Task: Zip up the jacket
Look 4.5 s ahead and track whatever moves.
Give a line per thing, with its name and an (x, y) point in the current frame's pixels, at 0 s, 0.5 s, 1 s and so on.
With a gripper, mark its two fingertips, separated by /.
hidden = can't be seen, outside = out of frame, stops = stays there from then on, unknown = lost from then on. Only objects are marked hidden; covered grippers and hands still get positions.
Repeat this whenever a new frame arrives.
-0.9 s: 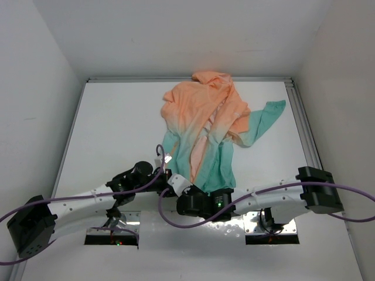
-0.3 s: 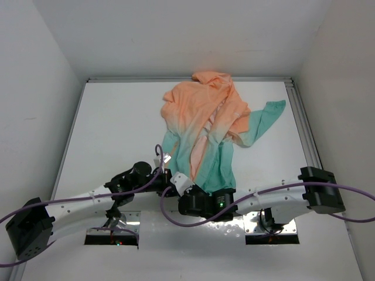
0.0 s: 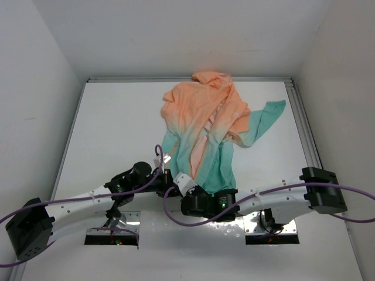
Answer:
orange and teal jacket: (209, 129) (209, 129) (208, 130) (208, 133) (200, 135) (178, 157) (166, 177) (168, 176) (183, 156) (207, 130)
robot's left gripper: (183, 192)/(184, 193) (182, 193)/(184, 194) (182, 192)/(183, 193) (178, 192)/(179, 192) (164, 156)/(165, 157) (67, 146)/(68, 146) (121, 142)/(124, 141) (127, 136)/(138, 135) (136, 139)/(148, 139) (134, 139)/(148, 140)
robot's right gripper: (191, 195)/(192, 194) (190, 195)/(190, 194) (189, 189)/(189, 189) (190, 170)/(190, 170) (222, 102)/(222, 102) (282, 58)/(283, 58) (236, 105)/(237, 105) (192, 174)/(207, 168) (195, 137)/(195, 137) (226, 118)/(233, 118)

